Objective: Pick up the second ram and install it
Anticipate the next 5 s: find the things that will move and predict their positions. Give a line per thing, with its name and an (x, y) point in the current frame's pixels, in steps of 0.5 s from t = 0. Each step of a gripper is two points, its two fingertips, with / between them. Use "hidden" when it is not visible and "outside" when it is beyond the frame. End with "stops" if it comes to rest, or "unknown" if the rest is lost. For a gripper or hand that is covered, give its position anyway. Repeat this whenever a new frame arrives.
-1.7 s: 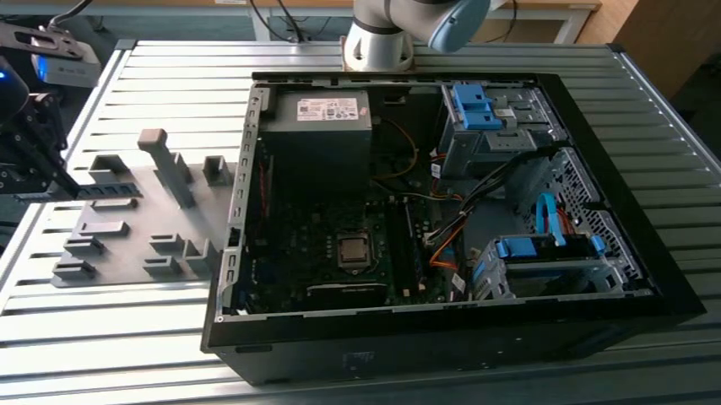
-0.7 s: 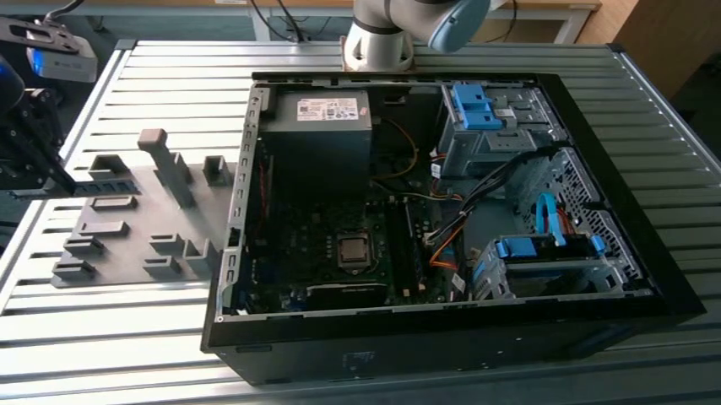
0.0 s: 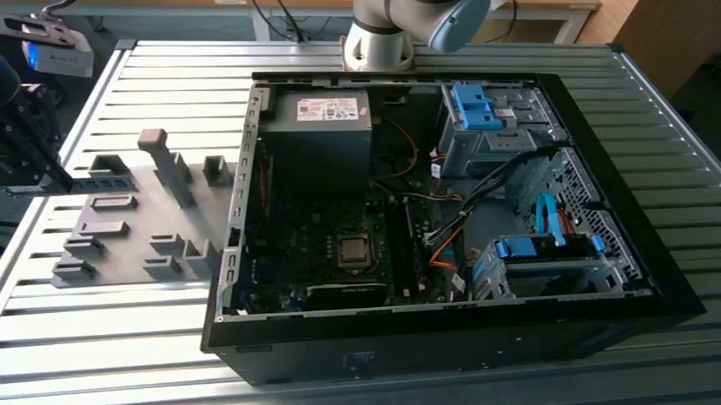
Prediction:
RAM stick: (71, 186) (68, 183) (66, 180) (63, 178) (61, 176) (58, 174) (56, 172) (54, 169) (51, 167) (48, 164) (46, 162)
gripper: (69, 189)/(68, 192) (67, 186)/(65, 189) (65, 184)/(63, 187) (62, 181)/(61, 184) (59, 179)/(58, 182) (57, 176)/(56, 179) (55, 174)/(53, 177) (52, 171)/(51, 175) (50, 169)/(48, 172) (48, 167)/(46, 170) (45, 164)/(44, 167)

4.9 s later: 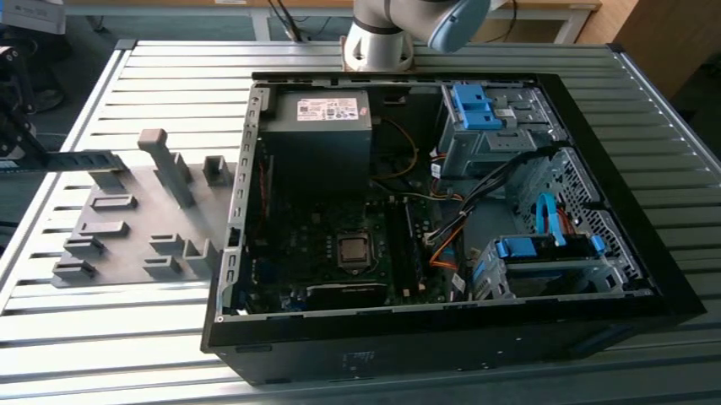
RAM stick: (46, 162) (44, 160) (42, 158) (40, 156) (38, 155) (33, 150) (27, 144) (21, 138) (16, 131) (9, 124) (3, 116)
gripper: (46, 165)/(44, 168) (43, 162)/(41, 165) (40, 159)/(39, 162) (40, 159)/(38, 162) (39, 158)/(38, 162) (37, 156)/(35, 159) (32, 151)/(30, 154) (25, 144)/(23, 147) (17, 136)/(15, 139) (9, 128)/(7, 131) (4, 122)/(1, 126)

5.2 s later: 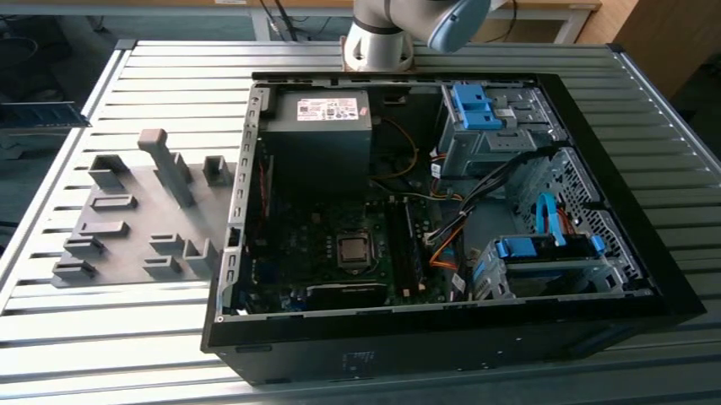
RAM stick: (2, 116) (3, 115) (5, 115) (7, 115) (8, 115) (10, 115) (12, 115) (14, 115) (16, 115) stops
gripper: (3, 122)/(1, 126) (3, 122)/(2, 125) (6, 122)/(4, 125) (7, 122)/(5, 125) (8, 122)/(6, 125) (10, 121)/(8, 125) (11, 121)/(9, 125) (12, 121)/(10, 125) (17, 121)/(15, 125) stops

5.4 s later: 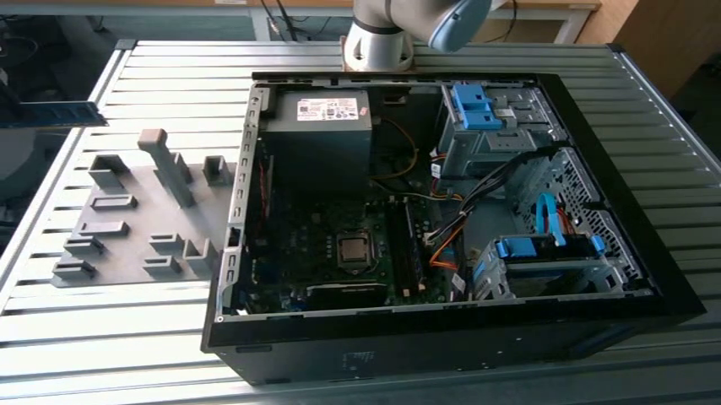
RAM stick: (21, 115) (24, 115) (27, 115) (30, 115) (32, 115) (34, 115) (37, 115) (40, 115) (43, 115) (46, 115) (49, 115)
gripper: (21, 121)/(20, 125) (24, 121)/(22, 125) (27, 121)/(25, 125) (30, 121)/(28, 125) (33, 121)/(31, 125) (36, 121)/(34, 124) (38, 121)/(37, 124) (41, 121)/(40, 124) (44, 121)/(43, 124) (47, 121)/(45, 124) (50, 121)/(48, 124)

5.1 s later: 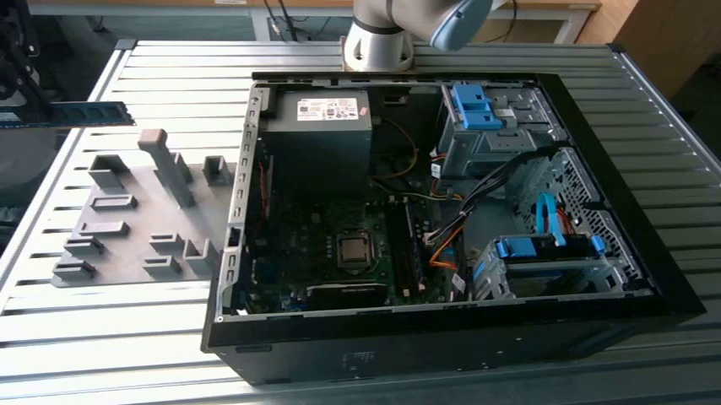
RAM stick: (50, 115) (52, 115) (55, 115) (58, 115) (61, 115) (64, 115) (67, 115) (70, 115) (73, 115) (76, 115) (80, 115)
gripper: (51, 121)/(49, 124) (53, 121)/(52, 124) (56, 121)/(55, 124) (59, 121)/(58, 124) (62, 121)/(60, 124) (65, 121)/(63, 124) (68, 121)/(66, 124) (71, 121)/(69, 124) (74, 121)/(72, 124) (77, 121)/(75, 124) (80, 120)/(78, 124)

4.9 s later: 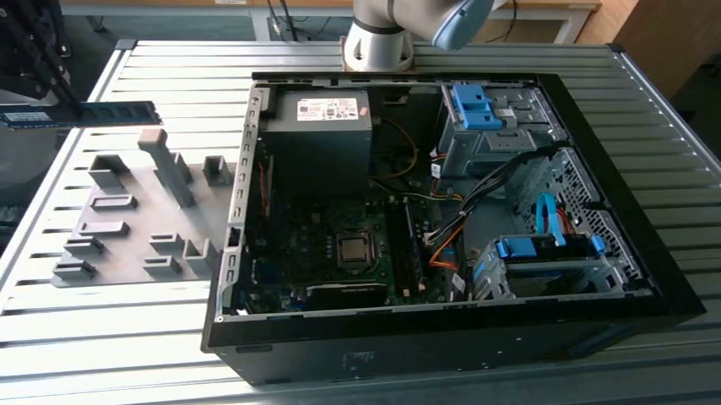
RAM stick: (79, 115) (83, 115) (87, 115) (90, 115) (94, 115) (98, 115) (102, 115) (106, 115) (110, 115) (113, 115) (117, 115)
gripper: (79, 120)/(78, 124) (83, 120)/(81, 124) (86, 120)/(84, 124) (92, 120)/(90, 124) (96, 120)/(95, 123) (100, 120)/(98, 123) (103, 120)/(102, 123) (107, 120)/(106, 123) (110, 120)/(109, 123) (114, 120)/(113, 123) (118, 120)/(117, 123)

